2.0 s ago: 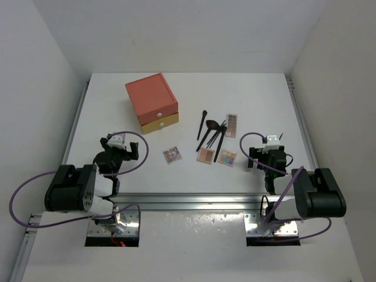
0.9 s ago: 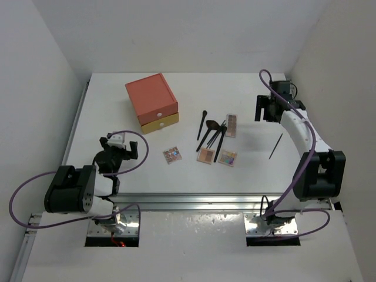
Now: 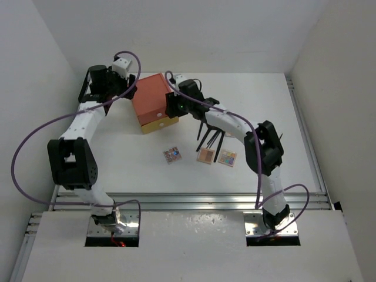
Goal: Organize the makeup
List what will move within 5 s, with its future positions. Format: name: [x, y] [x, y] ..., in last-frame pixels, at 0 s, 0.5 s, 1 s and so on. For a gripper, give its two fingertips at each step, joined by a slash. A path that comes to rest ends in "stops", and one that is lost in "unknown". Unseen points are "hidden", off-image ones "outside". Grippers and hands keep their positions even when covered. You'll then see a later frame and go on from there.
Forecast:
red drawer with white knob: [154, 103] [154, 103] [154, 103] [154, 103] [154, 104] [156, 108] [162, 122] stops
robot's left gripper: [126, 82]/[137, 88] [134, 90]/[141, 93] [135, 92]/[142, 94] [135, 91]/[142, 94] [135, 91]/[142, 93] [135, 91]/[142, 93] [135, 90]/[142, 93] [134, 89]/[143, 92] [133, 79]/[143, 82] [129, 71]/[142, 77] [110, 55]/[129, 63]
robot's right gripper: [167, 112]/[175, 109] [155, 117]/[164, 112] [157, 118]/[165, 114] [155, 115]/[162, 112] [157, 113]/[160, 112] [159, 117]/[162, 116] [168, 134]/[170, 132] [167, 143]/[180, 132] [238, 128]/[246, 128] [273, 146]/[282, 150] [271, 146]/[278, 150]

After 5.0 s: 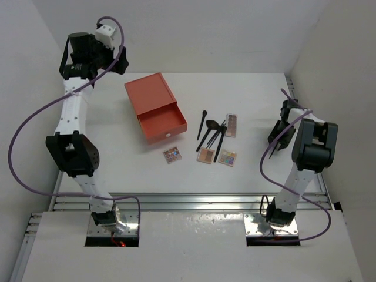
thin black brush: [276, 146] [276, 145] [250, 110] [180, 103] [163, 114] hidden hidden hidden hidden hidden hidden
robot's left gripper: [110, 55]/[129, 63] [108, 54]/[127, 62] [105, 63]/[122, 75] [102, 65]/[119, 80] [102, 67]/[119, 81] [107, 67]/[122, 79] [195, 84]/[203, 95] [219, 135]/[225, 142] [224, 139]/[230, 145] [222, 141]/[227, 146] [222, 133]/[227, 139]
robot's right gripper: [271, 146]/[278, 150] [273, 146]/[274, 147] [257, 111]/[257, 111] [179, 99]/[179, 99] [165, 112]/[166, 107] [165, 106]/[171, 93] [240, 113]/[254, 113] [267, 142]/[279, 147] [266, 147]/[278, 151] [264, 146]/[276, 149] [263, 146]/[275, 148]

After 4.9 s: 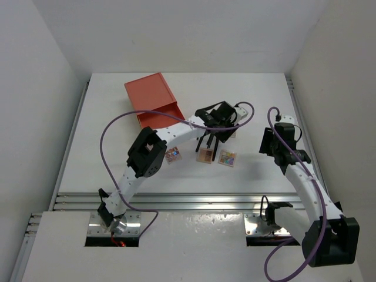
large black powder brush: [217, 143] [217, 143] [218, 143] [219, 142] [219, 127] [168, 100] [161, 111] [161, 116] [163, 123] stops
square brown eyeshadow palette: [205, 156] [205, 156] [205, 156] [196, 152] stops
robot's left gripper: [222, 133]/[228, 138] [218, 137]/[223, 142] [217, 141]/[221, 145] [221, 141]/[222, 143] [227, 125]/[229, 127] [173, 87]/[174, 89] [163, 112]/[164, 114] [162, 114]/[164, 116] [159, 114]/[164, 119] [158, 100]/[166, 107] [143, 77]/[152, 82]
robot's right gripper: [263, 146]/[275, 148] [263, 146]/[275, 148] [264, 146]/[276, 148] [264, 146]/[275, 147] [260, 139]/[272, 140] [235, 126]/[245, 125] [217, 125]/[226, 126] [219, 127]/[227, 127] [219, 127]/[228, 127] [219, 123]/[224, 123] [221, 127]/[224, 127]

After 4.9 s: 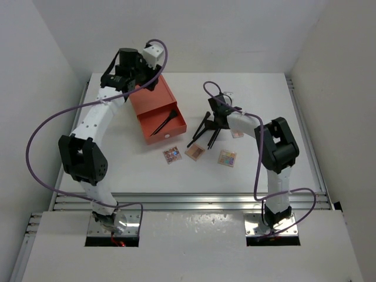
thin black brush: [217, 136] [217, 136] [217, 136] [217, 136] [218, 137] [221, 139] [225, 141] [210, 109] [175, 109] [161, 123] [163, 125]
robot's left gripper: [148, 75]/[157, 81] [140, 90]/[149, 94] stops
robot's right gripper: [220, 125]/[223, 125] [221, 130]/[224, 131] [218, 132]/[221, 132] [216, 131]/[220, 132] [219, 134]/[221, 134] [222, 137]/[224, 138] [226, 140]/[227, 140] [220, 105]/[221, 105] [160, 104]/[161, 104] [164, 122]/[164, 118] [172, 113]/[180, 105]

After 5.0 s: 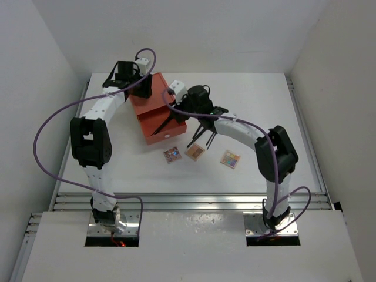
thin black brush: [214, 136] [214, 136] [214, 136] [215, 136] [219, 138] [219, 137] [190, 113] [162, 104] [163, 121] [163, 123] [163, 125]
robot's right gripper: [173, 113]/[180, 105] [213, 118]/[220, 119] [217, 132]/[221, 133] [215, 133]/[219, 134] [222, 136]/[224, 137] [225, 138]/[225, 138] [221, 111]/[221, 111] [154, 104]/[154, 103] [158, 121]/[160, 114] [182, 104]/[191, 99] [210, 118]/[221, 119]

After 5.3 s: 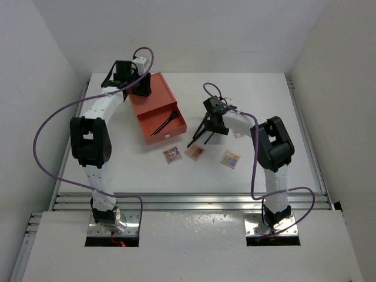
thin black brush: [213, 132] [213, 132] [216, 134] [221, 132] [195, 96] [168, 112] [163, 128] stops
robot's right gripper: [215, 130]/[223, 132] [213, 131]/[221, 133] [217, 133]/[219, 134] [227, 138]/[227, 138] [194, 95]/[194, 94] [164, 121]/[164, 121] [162, 122]/[167, 110] [202, 105]/[214, 106] [206, 123]/[215, 127] [203, 129]/[211, 132] [209, 131]/[214, 134]

